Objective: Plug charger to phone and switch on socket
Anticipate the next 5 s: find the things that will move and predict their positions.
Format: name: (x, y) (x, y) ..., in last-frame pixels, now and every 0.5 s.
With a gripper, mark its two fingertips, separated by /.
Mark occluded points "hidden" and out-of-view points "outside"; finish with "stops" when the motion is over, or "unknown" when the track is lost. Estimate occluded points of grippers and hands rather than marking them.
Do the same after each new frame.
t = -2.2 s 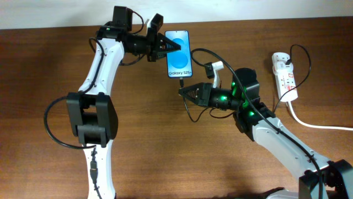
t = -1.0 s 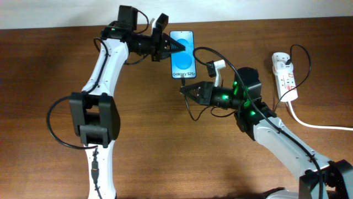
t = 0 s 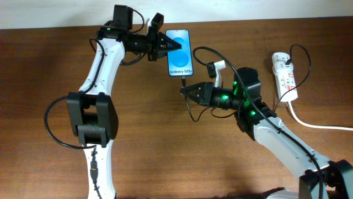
blue-screen Galaxy smartphone: (179, 53) (180, 52) (180, 52) (181, 52) (183, 53) (184, 54) (185, 53) (186, 55) (185, 61) (175, 74) (167, 84)
robot's left gripper: (181, 47)/(181, 46) (181, 46)/(181, 45) (181, 46)/(181, 45) (183, 46)/(183, 46) (183, 47)/(183, 46) (186, 48)/(186, 47) (187, 48)/(187, 47) (189, 48)/(189, 48) (189, 48)/(189, 48) (171, 70)/(172, 70) (169, 85)/(169, 85)
robot's right gripper: (182, 90)/(182, 90) (183, 90)/(183, 90) (183, 90)/(183, 90) (182, 90)/(182, 90) (182, 90)/(182, 90) (184, 89)/(184, 89) (185, 88)/(185, 88) (188, 87)/(189, 87) (185, 85)/(192, 88) (185, 88)/(194, 92) (186, 89)/(196, 94)

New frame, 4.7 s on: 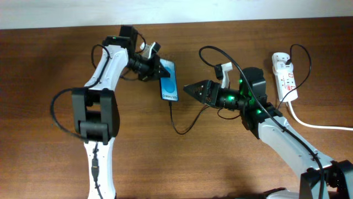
blue-screen Galaxy smartphone: (168, 80) (166, 87) (164, 90) stops
robot's left gripper: (169, 75)/(169, 75) (164, 87)/(168, 85) (154, 86)/(165, 82) (126, 72)/(142, 69) (108, 43)/(135, 38) stops
robot's right gripper: (186, 89)/(195, 94) (186, 89)/(196, 93) (186, 89)/(196, 94) (194, 87)/(214, 93) (304, 60)/(334, 77) (342, 63)/outside (308, 70)/(323, 88) (292, 73)/(309, 88) (293, 75)/(310, 90) (292, 74)/(311, 86) (290, 74)/(310, 85)

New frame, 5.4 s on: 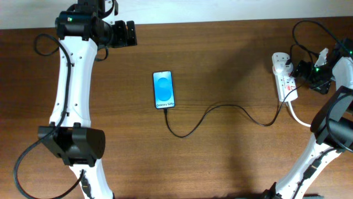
robot's left gripper: (108, 43)/(135, 38) (108, 43)/(135, 38) (108, 43)/(135, 38) (108, 43)/(135, 38) (108, 43)/(135, 38) (108, 43)/(135, 38) (108, 43)/(135, 38) (108, 43)/(135, 38) (108, 43)/(135, 38) (108, 47)/(135, 43) (115, 78)/(141, 86)
robot's right gripper: (289, 76)/(309, 87) (303, 70)/(323, 83) (335, 41)/outside (283, 75)/(323, 72) (283, 71)/(323, 70) (260, 110)/(294, 106) (251, 116)/(282, 113) (249, 120)/(278, 117) stops

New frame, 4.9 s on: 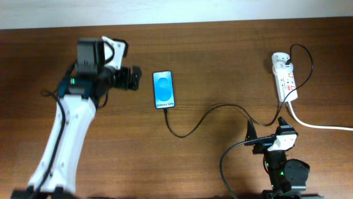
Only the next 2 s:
robot's left gripper: (113, 69)/(140, 75) (118, 110)/(144, 123) (112, 121)/(138, 133) stops

